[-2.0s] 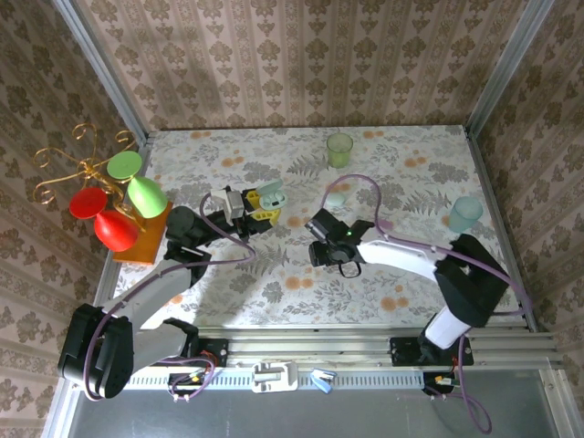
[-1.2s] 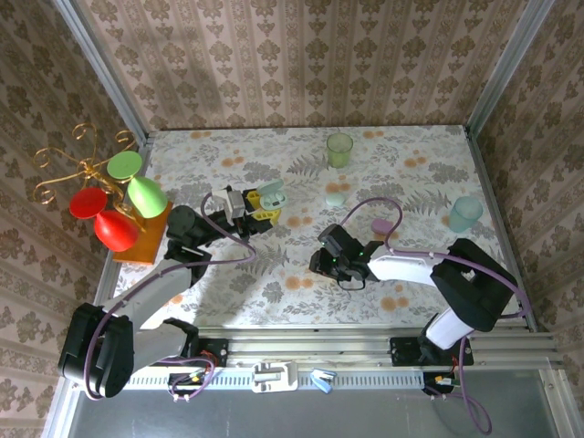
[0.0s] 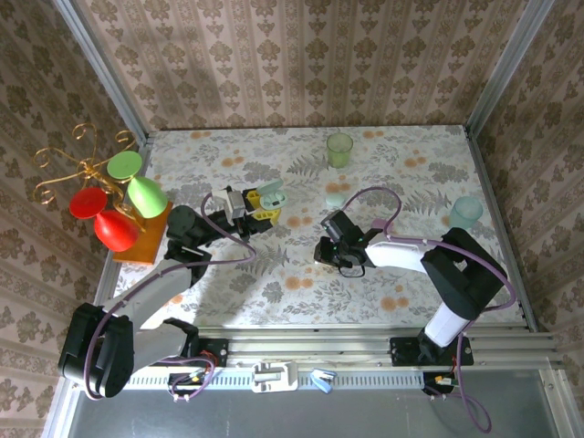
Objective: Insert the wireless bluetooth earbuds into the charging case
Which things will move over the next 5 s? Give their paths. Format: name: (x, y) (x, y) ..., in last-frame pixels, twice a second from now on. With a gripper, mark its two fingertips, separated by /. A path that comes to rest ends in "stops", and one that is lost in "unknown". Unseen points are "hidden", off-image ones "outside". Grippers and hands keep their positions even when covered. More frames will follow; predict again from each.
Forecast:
mint green charging case: (272, 196) (272, 196) (272, 196) (274, 197) (277, 199) (281, 201) (284, 202) stops
robot's left gripper: (275, 196)/(280, 208) (275, 197)/(280, 209) (276, 197)/(280, 209) (276, 197)/(281, 209) (276, 197)/(281, 209) (282, 201)/(287, 212) (284, 204)/(290, 215) stops
robot's right gripper: (319, 255)/(324, 256) (316, 257)/(321, 258) (315, 257)/(321, 259) (316, 261)/(322, 263) (317, 261)/(320, 262) (319, 232)/(322, 232) (300, 207)/(304, 207) (283, 209)/(286, 208) (283, 209)/(286, 208) (279, 215)/(286, 212) (283, 217)/(297, 212)

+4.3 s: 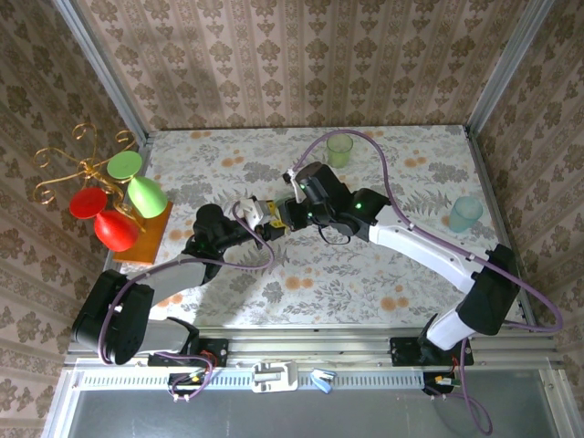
mint green charging case: (285, 203) (284, 204) (284, 206) (284, 208) (283, 210) (281, 207) hidden hidden hidden (335, 246) (335, 246)
robot's left gripper: (285, 208)/(290, 218) (285, 209)/(290, 219) (284, 207)/(289, 217) (285, 208)/(290, 219) (284, 207)/(289, 218) (284, 203)/(289, 214) (282, 197)/(290, 215) (281, 211)/(295, 241) (283, 228)/(295, 258) (253, 208)/(276, 229) (205, 195)/(237, 206)
robot's right gripper: (282, 212)/(286, 211) (277, 217)/(290, 211) (297, 203)/(312, 199) (287, 188)/(304, 187) (295, 210)/(315, 212) (280, 205)/(286, 214) (282, 206)/(283, 209) (317, 216)/(322, 220) (327, 240)/(335, 245) (341, 223)/(371, 231) (381, 204)/(416, 205)

